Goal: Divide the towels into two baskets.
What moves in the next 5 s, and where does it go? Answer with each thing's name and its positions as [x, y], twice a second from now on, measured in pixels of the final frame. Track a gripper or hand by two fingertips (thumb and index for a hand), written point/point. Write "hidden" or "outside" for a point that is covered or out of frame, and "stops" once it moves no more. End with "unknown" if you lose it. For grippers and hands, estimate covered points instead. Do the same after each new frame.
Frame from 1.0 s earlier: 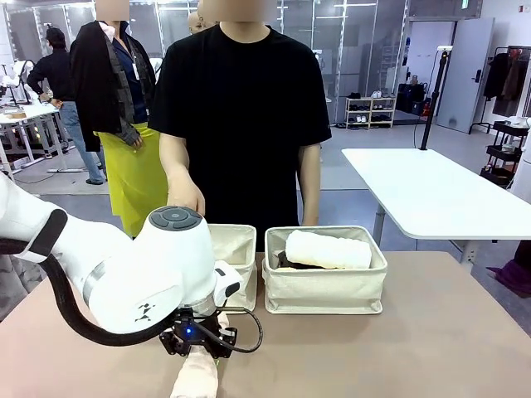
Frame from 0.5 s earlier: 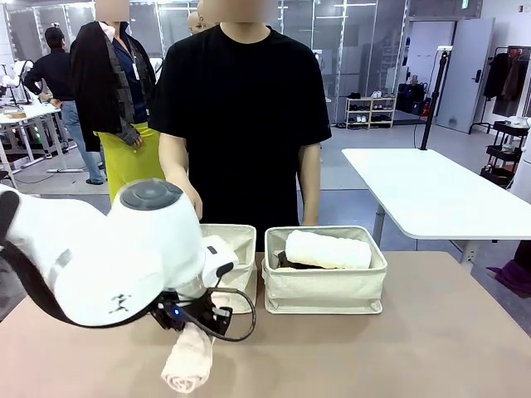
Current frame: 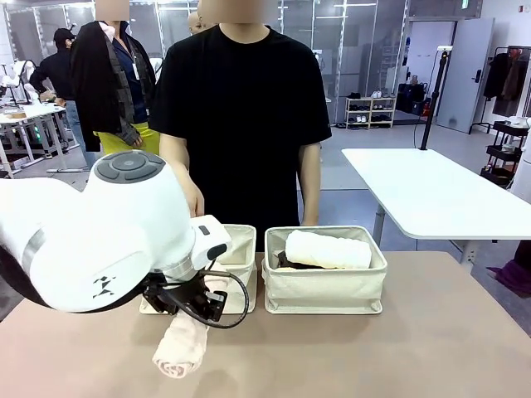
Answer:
rolled pale pink towel: [192, 322] [187, 289] [181, 256] [188, 247] [198, 243] [204, 246] [205, 257] [204, 265] stops
hand on the left: [202, 216]/[185, 231] [203, 216]/[187, 231] [204, 216]/[188, 231] [213, 216]/[199, 231] [223, 216]/[213, 231] [210, 229]/[202, 244] [205, 237]/[198, 251] stops
robot's left gripper: [207, 322]/[188, 318] [203, 310]/[186, 303] [188, 270]/[180, 256] [185, 237]/[184, 222] [198, 242]/[197, 229] [204, 259]/[203, 240] [202, 259]/[202, 233] [200, 258]/[200, 228] stops

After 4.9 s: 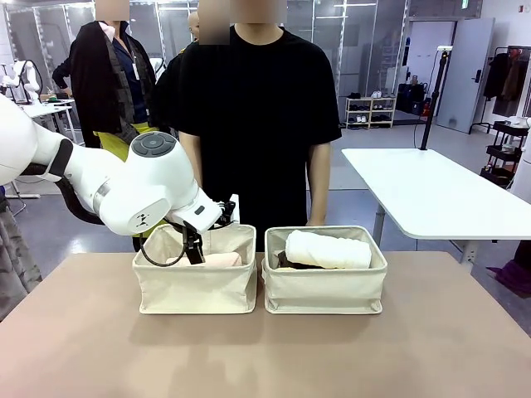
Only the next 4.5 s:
robot's left gripper: [201, 260]/[201, 230] [192, 230]/[185, 202] [192, 230]/[184, 203] [192, 230]/[184, 203] [192, 232]/[184, 205] [194, 227]/[181, 210] [82, 243]/[88, 239] outside/[2, 273] outside outside

